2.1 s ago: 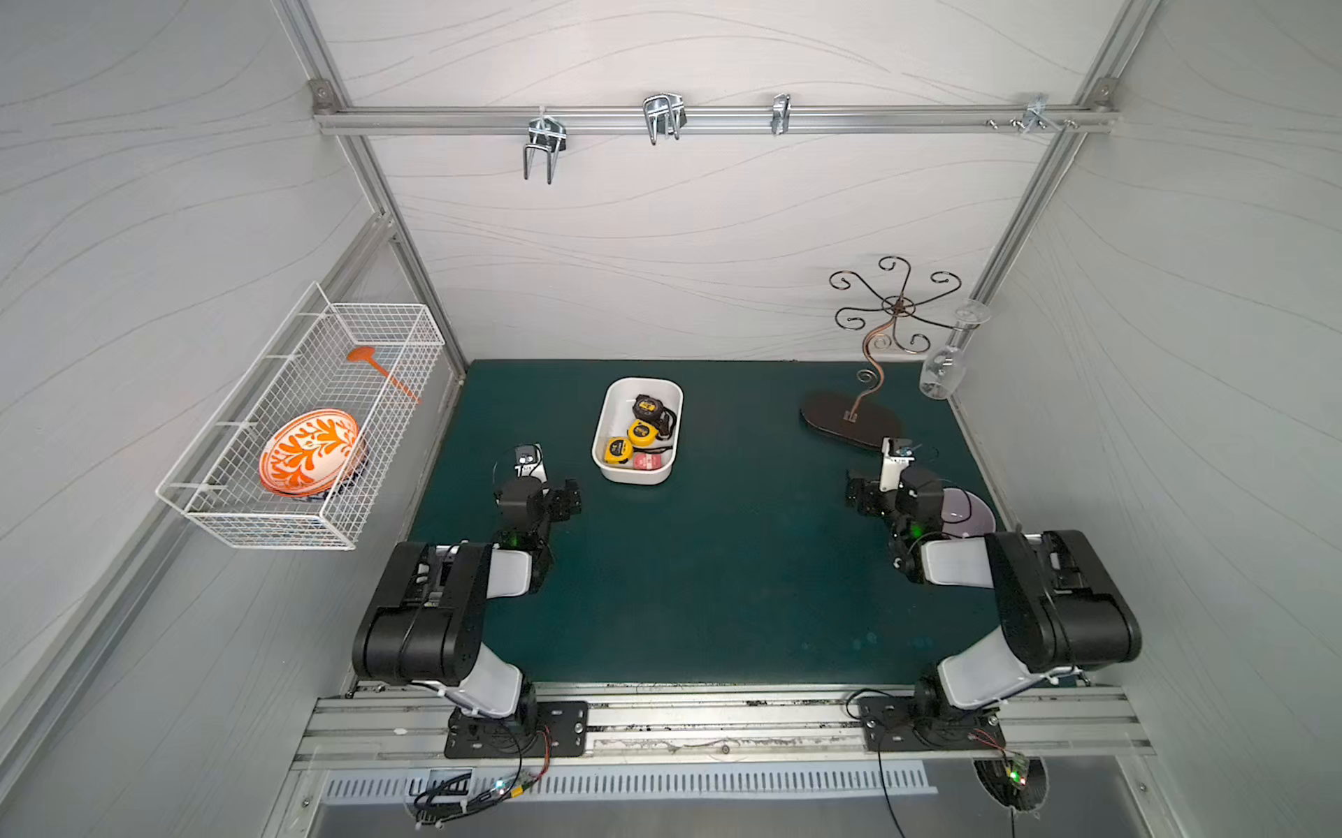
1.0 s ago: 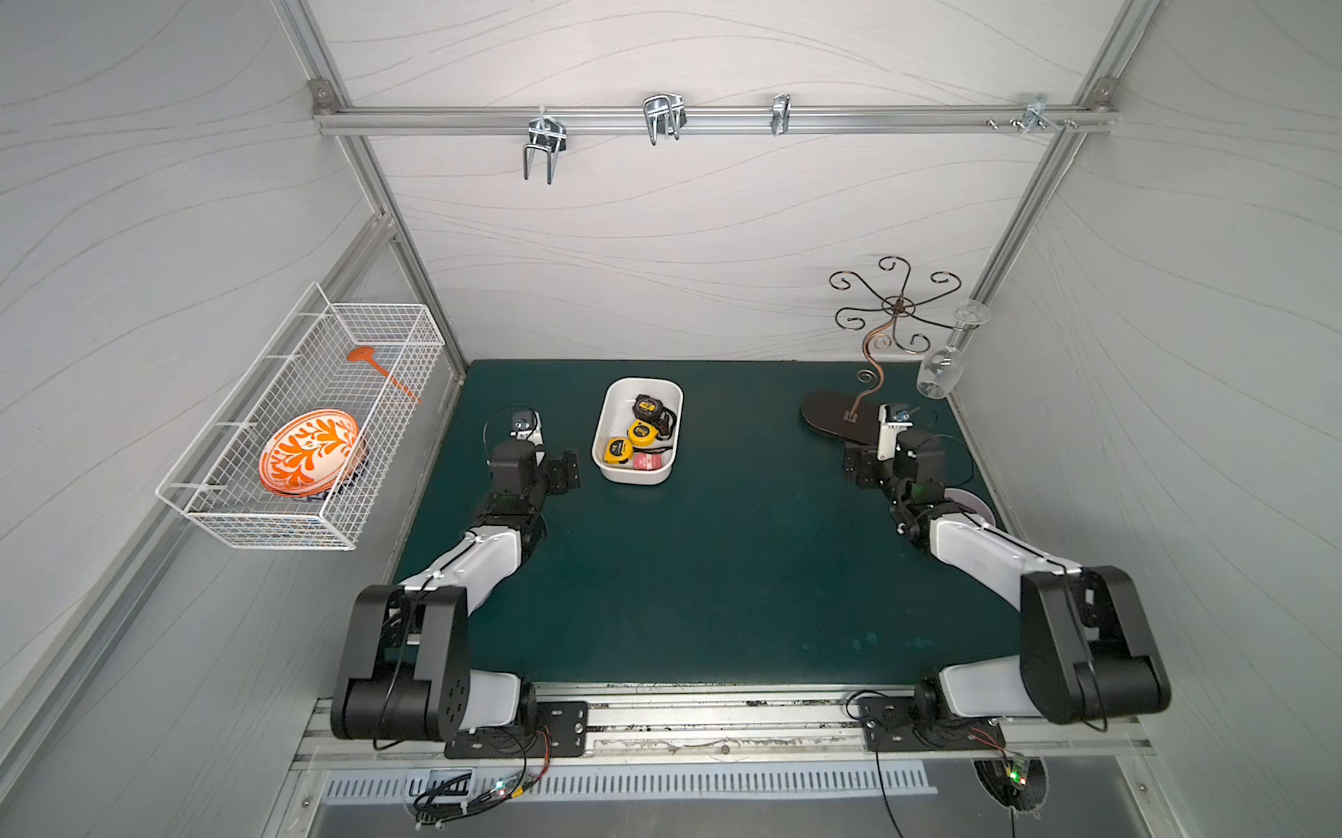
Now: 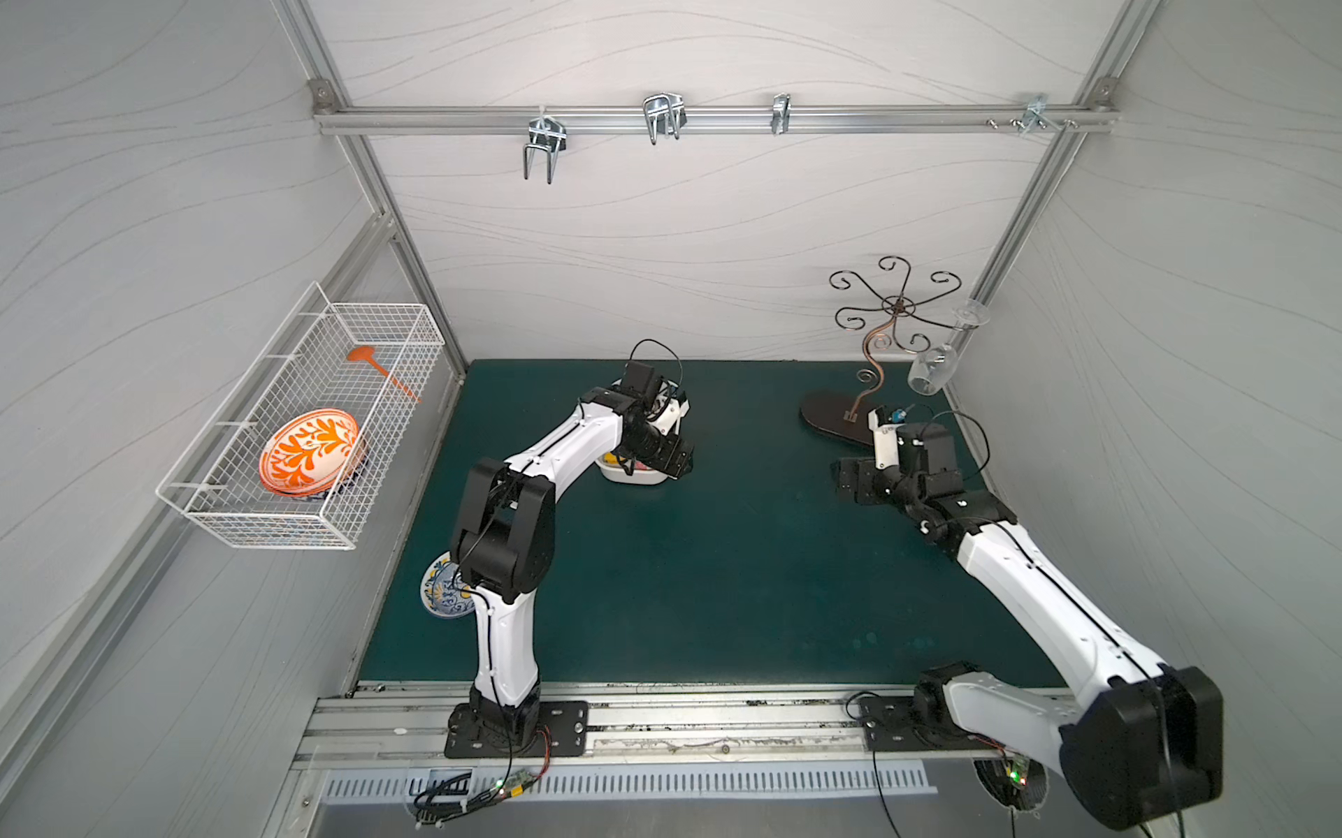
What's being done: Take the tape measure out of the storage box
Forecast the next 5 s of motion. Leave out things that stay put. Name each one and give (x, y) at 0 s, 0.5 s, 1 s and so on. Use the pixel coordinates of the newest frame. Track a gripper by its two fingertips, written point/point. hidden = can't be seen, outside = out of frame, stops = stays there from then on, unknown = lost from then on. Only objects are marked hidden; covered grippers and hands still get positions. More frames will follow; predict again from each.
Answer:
white storage box: (637, 429) (639, 435) (638, 450) (644, 471) (652, 486) stops
yellow tape measure: (617, 450) (616, 458) (616, 475) (623, 494) (631, 511) stops
left gripper: (677, 476)/(690, 455) (672, 485)/(683, 466) (673, 501)/(684, 484) (694, 524)/(707, 505) (711, 543)/(721, 524) (708, 507)/(723, 488) (668, 452)/(696, 446) (653, 461)/(687, 458) (650, 469)/(681, 469) (650, 468)/(678, 468) (648, 457)/(675, 457)
right gripper: (839, 492)/(837, 465) (839, 497)/(837, 470) (841, 499)/(838, 472) (839, 503)/(837, 476) (832, 505)/(830, 478) (827, 506)/(824, 478) (822, 510)/(818, 481) stops

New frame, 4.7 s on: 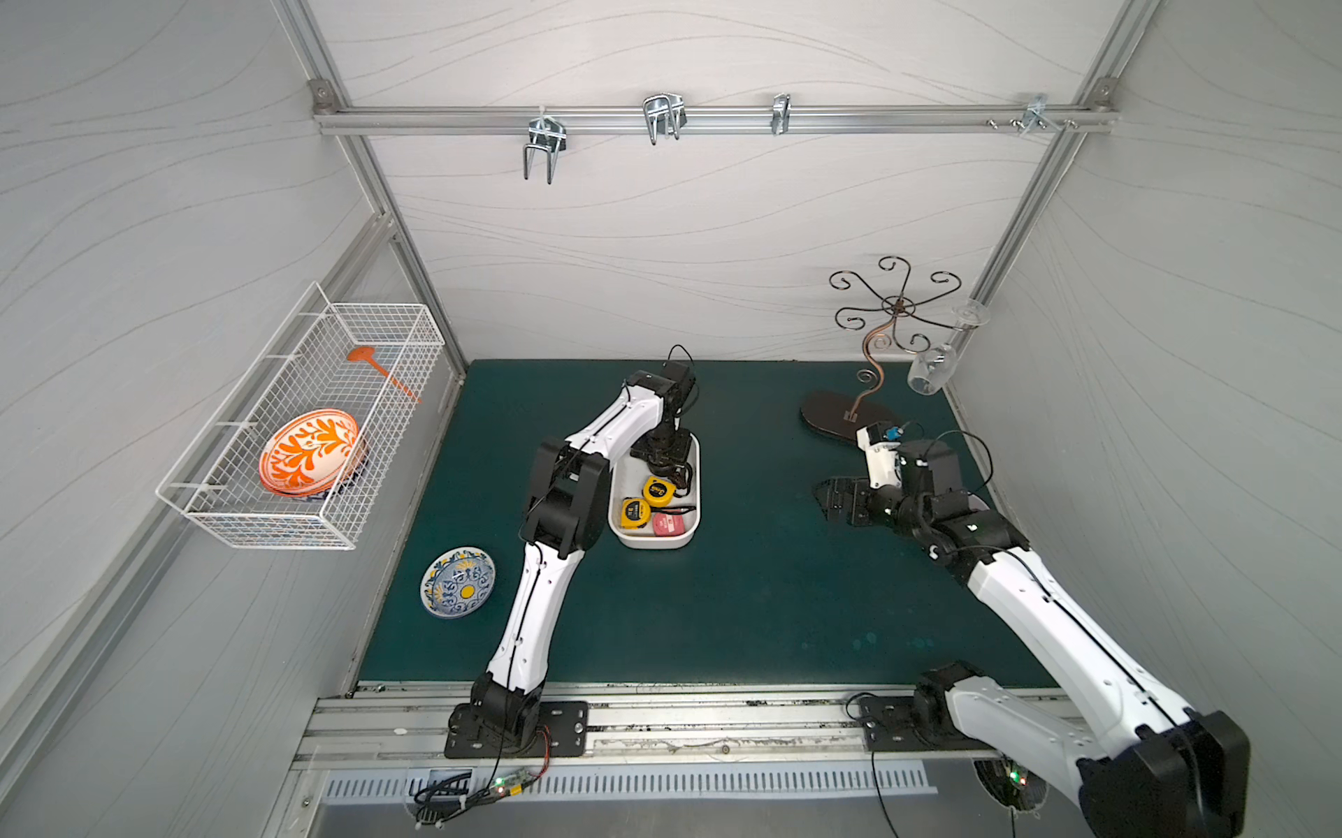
black tape measure: (661, 463) (659, 447) (658, 417) (711, 436) (742, 445) (757, 454) (765, 459) (782, 460) (797, 463) (797, 476) (797, 493)
left gripper: (650, 467)/(677, 467) (647, 450)/(674, 450) (648, 423)/(673, 415) (705, 447)/(726, 431) (738, 458)/(755, 438) (751, 465)/(767, 443) (753, 471)/(773, 443) (744, 455)/(765, 429) (733, 451)/(738, 422) (719, 458)/(715, 424) (710, 462)/(706, 427)
right gripper: (820, 511)/(818, 484) (813, 513)/(809, 484) (795, 511)/(788, 482) (774, 510)/(763, 476) (768, 504)/(759, 468) (767, 491)/(767, 459) (764, 478)/(773, 453) (777, 474)/(791, 451) (791, 475)/(805, 453) (792, 487)/(804, 465) (792, 503)/(802, 479)

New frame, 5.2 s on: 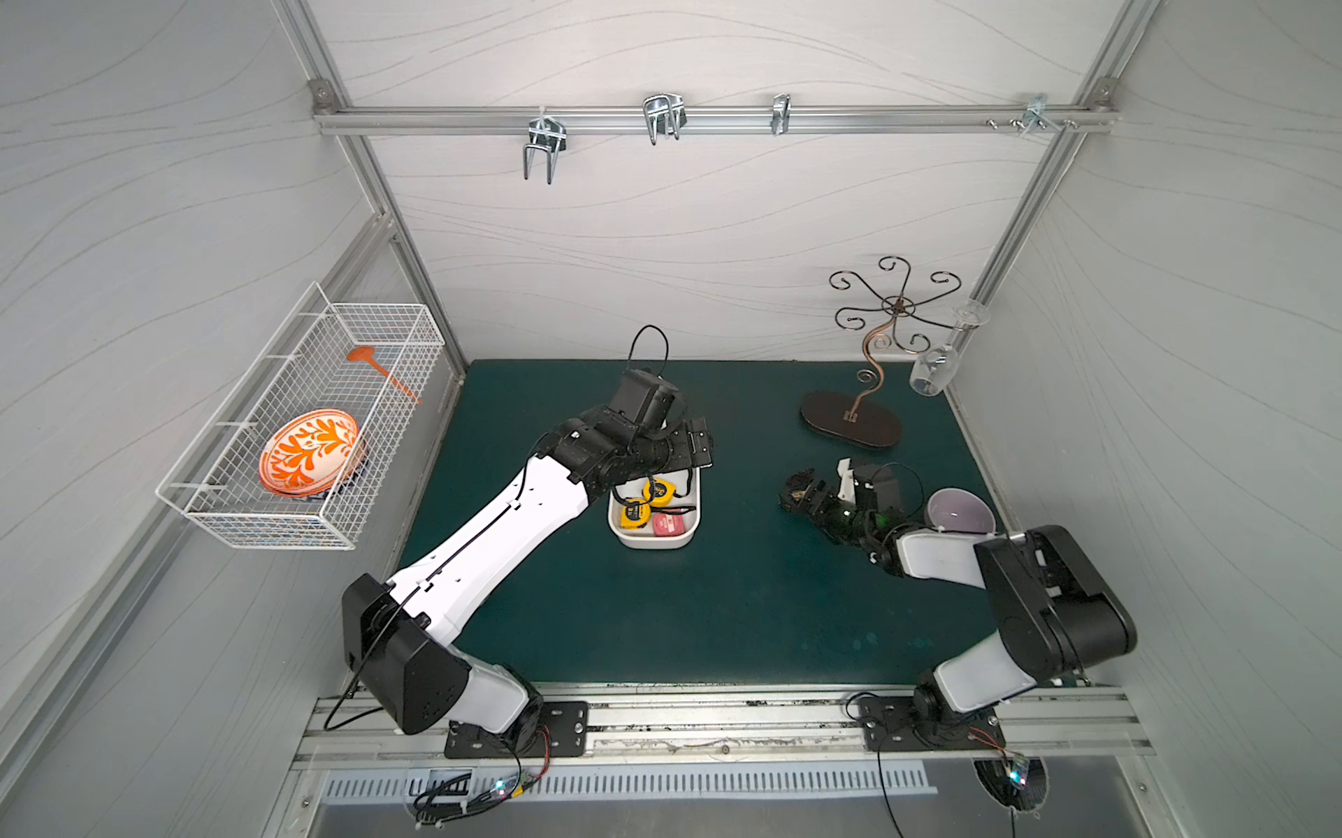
yellow tape measure: (658, 490) (658, 490) (658, 490) (658, 490) (658, 490) (656, 492) (654, 494) (656, 492) (669, 443) (700, 427) (748, 451)
left gripper: (709, 463)/(705, 427) (694, 478)/(694, 442) (679, 490)/(696, 465) (658, 485)/(694, 477) (643, 483)/(683, 485) (640, 488)/(679, 490) (642, 488)/(671, 492) (644, 486)/(671, 490) (658, 442)/(683, 436) (690, 433)/(710, 416) (739, 459)/(756, 438)
right gripper: (793, 509)/(803, 484) (799, 522)/(807, 490) (818, 522)/(822, 487) (833, 513)/(835, 478) (843, 503)/(845, 469) (843, 501)/(847, 465) (843, 499)/(847, 463) (843, 499)/(847, 463) (827, 495)/(829, 460) (798, 494)/(793, 461) (785, 489)/(777, 457)

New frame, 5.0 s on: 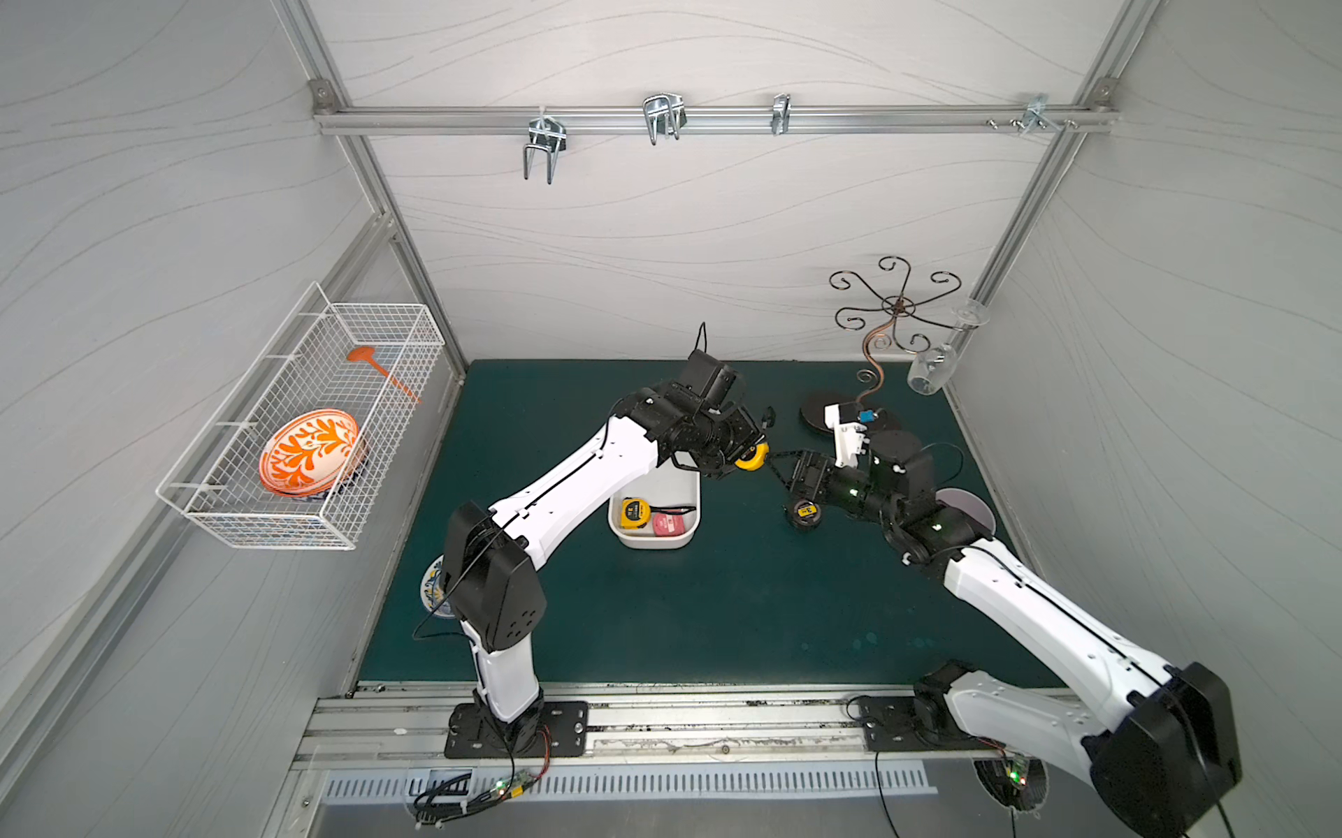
yellow tape measure: (751, 453) (755, 459) (761, 457) (765, 456) (762, 472) (749, 507) (742, 535) (740, 549) stops
left gripper: (742, 461)/(759, 440) (747, 465)/(763, 444) (751, 465)/(765, 442) (748, 463)/(765, 436) (709, 436)/(729, 411) (680, 446)/(690, 421) (675, 455)/(684, 429) (675, 455)/(684, 429) (669, 459)/(677, 434) (675, 476)/(673, 442) (661, 483)/(680, 465)
right gripper: (784, 488)/(776, 457) (770, 482)/(772, 453) (763, 473)/(776, 450) (765, 470)/(778, 449) (758, 484)/(773, 465) (749, 520)/(762, 499) (742, 547)/(754, 526) (740, 561)/(751, 536) (744, 568)/(753, 534) (757, 568)/(761, 530) (799, 552)/(798, 516)

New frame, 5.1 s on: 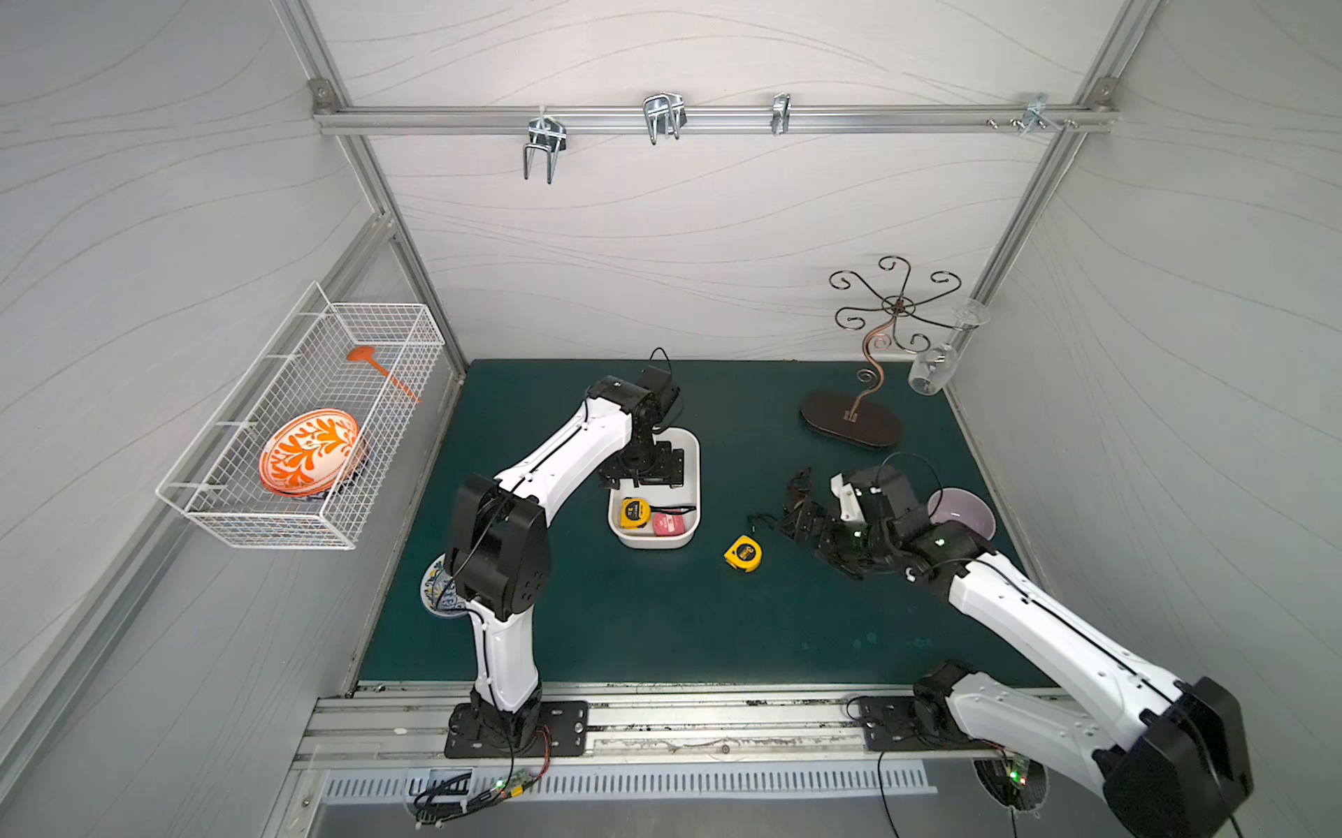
yellow tape measure: (633, 511) (633, 511) (633, 511) (633, 511) (633, 511) (638, 505) (644, 499) (646, 499) (648, 501) (648, 499) (651, 484)
left gripper: (658, 484)/(681, 469) (649, 499)/(686, 496) (641, 507)/(682, 505) (631, 513)/(677, 511) (622, 513)/(661, 506) (625, 507)/(660, 499) (629, 498)/(666, 490) (627, 491)/(669, 485) (629, 501)/(669, 499) (632, 502)/(664, 499) (636, 486)/(665, 482)
right gripper: (807, 549)/(805, 513) (825, 538)/(823, 501) (830, 538)/(828, 500) (835, 538)/(835, 499) stops

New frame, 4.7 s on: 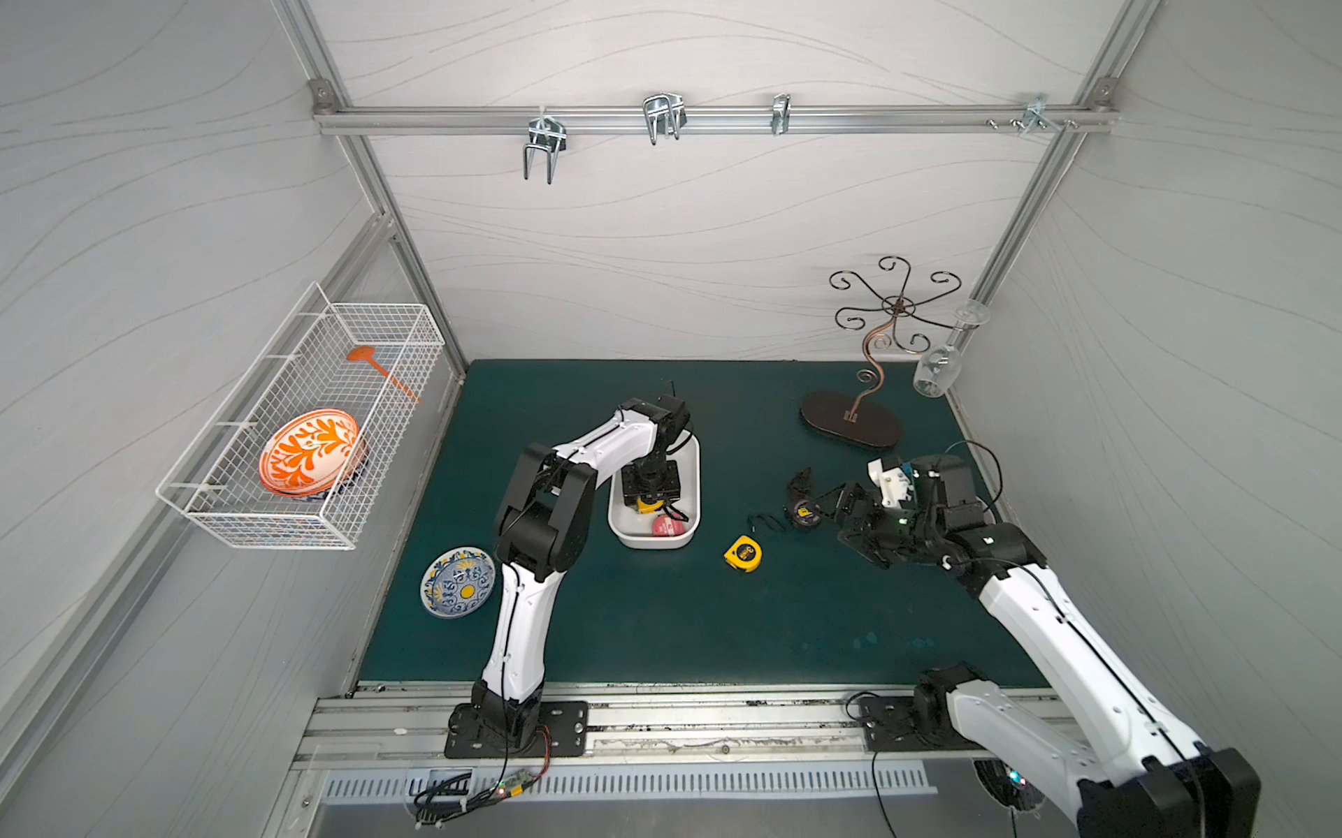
yellow tape measure: (648, 499) (654, 475) (684, 464) (715, 461) (742, 476) (755, 490) (763, 498) (794, 531) (824, 577) stops
left gripper: (633, 501)/(663, 499) (640, 477)/(669, 472) (673, 470)/(698, 456) (707, 469)/(728, 448) (733, 485)/(752, 461) (746, 499)/(763, 474) (733, 505)/(764, 465) (689, 492)/(729, 448) (656, 499)/(702, 459) (650, 509)/(700, 467) (647, 509)/(699, 467)
right gripper: (841, 534)/(841, 492) (832, 532)/(831, 492) (787, 530)/(782, 495) (758, 528)/(750, 496) (764, 523)/(761, 490) (759, 514)/(768, 486) (760, 514)/(775, 491) (790, 544)/(806, 524) (820, 589)/(837, 570) (826, 595)/(839, 572) (831, 601)/(840, 572)

